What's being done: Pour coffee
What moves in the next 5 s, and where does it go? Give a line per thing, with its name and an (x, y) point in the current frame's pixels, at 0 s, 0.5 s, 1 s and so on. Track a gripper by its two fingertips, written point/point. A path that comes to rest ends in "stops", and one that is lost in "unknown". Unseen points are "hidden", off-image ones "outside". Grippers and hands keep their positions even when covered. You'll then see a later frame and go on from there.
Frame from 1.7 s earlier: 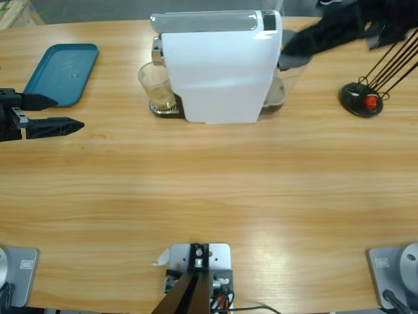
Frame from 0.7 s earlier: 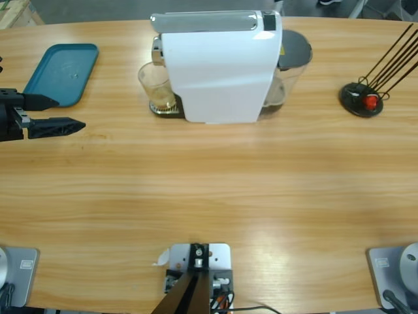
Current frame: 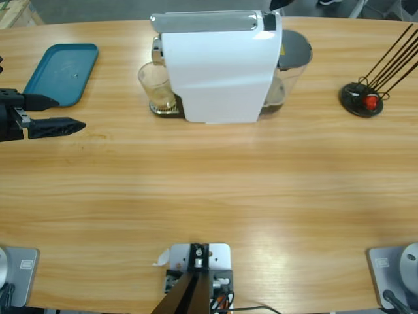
robot's left gripper: (41, 99)/(63, 122) (41, 99)/(64, 122) (41, 99)/(64, 122) (41, 99)/(64, 122) (46, 101)/(68, 126) (52, 86)/(75, 111) (53, 81)/(75, 109) (56, 86)/(78, 115) (66, 83)/(87, 113) (62, 79)/(83, 110) (45, 56)/(68, 90)
robot's right gripper: (285, 3)/(285, 3) (280, 3)/(280, 3) (280, 7)/(280, 7) outside outside (363, 145)/(363, 145) (336, 154)/(356, 119) (318, 162)/(344, 124) (318, 160)/(345, 123) (318, 160)/(345, 123) (315, 163)/(342, 126)

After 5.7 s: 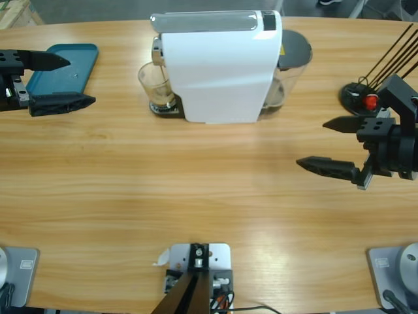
robot's left gripper: (48, 58)/(69, 96) (48, 59)/(69, 97) (49, 60)/(71, 98) (50, 61)/(72, 98) (52, 62)/(73, 99) (52, 62)/(73, 99) (52, 62)/(73, 99) (53, 66)/(74, 103) (65, 72)/(85, 109) (97, 70)/(111, 105) (104, 63)/(119, 97)
robot's right gripper: (314, 164)/(340, 128) (314, 164)/(340, 128) (313, 164)/(340, 129) (310, 166)/(336, 131) (310, 166)/(336, 131) (310, 166)/(336, 131) (310, 166)/(336, 132) (310, 166)/(336, 132) (309, 167)/(335, 132) (308, 168)/(334, 133) (305, 170)/(330, 136)

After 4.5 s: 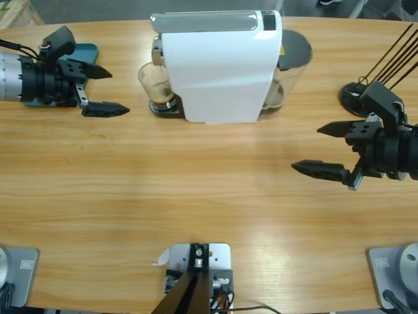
clear glass cup: (157, 86) (157, 86) (157, 86) (157, 86) (157, 86) (157, 86) (157, 86) (158, 86) (158, 86) (153, 85) (114, 52)
robot's left gripper: (97, 70)/(111, 105) (104, 63)/(119, 97) (121, 63)/(132, 95) (128, 52)/(141, 84) (136, 57)/(146, 89) (139, 53)/(148, 85) (139, 56)/(149, 85) (145, 66)/(147, 75) (147, 71)/(147, 71) (142, 71)/(142, 71) (96, 39)/(96, 39)

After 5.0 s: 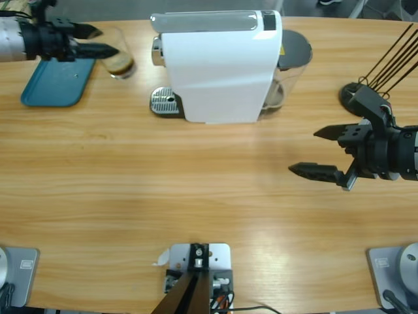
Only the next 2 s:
clear glass cup: (114, 52) (66, 55) (54, 65) stops
robot's left gripper: (96, 39)/(96, 39) (27, 36)/(27, 36) (38, 52)/(38, 52) (26, 50)/(55, 55) (10, 55)/(42, 61)

